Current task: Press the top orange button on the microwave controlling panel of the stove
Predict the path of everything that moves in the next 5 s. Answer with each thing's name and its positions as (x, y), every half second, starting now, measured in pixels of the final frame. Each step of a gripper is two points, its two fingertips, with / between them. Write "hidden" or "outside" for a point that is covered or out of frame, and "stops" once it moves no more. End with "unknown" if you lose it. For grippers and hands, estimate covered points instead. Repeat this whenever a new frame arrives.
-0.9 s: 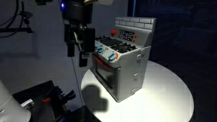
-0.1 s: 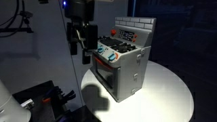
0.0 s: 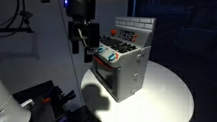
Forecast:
gripper: (87, 62)/(76, 54) (103, 50)/(91, 45) (117, 46)/(105, 43) (127, 43)/(115, 40) (128, 43)/(116, 40) (128, 44)/(116, 41) (131, 43)/(120, 39) (135, 42)/(125, 38) (138, 41)/(128, 37) (140, 42)/(130, 38) (141, 42)/(132, 38)

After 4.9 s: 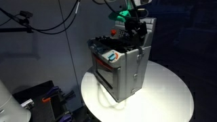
gripper: (141, 42)/(132, 38) (142, 42)/(133, 38) (144, 42)/(134, 38) (144, 41)/(135, 37) (145, 41)/(135, 37) (146, 40)/(136, 37) (146, 40)/(137, 37) (145, 41)/(135, 37) (138, 43)/(129, 39) (126, 42)/(118, 38) (114, 36)/(105, 33)

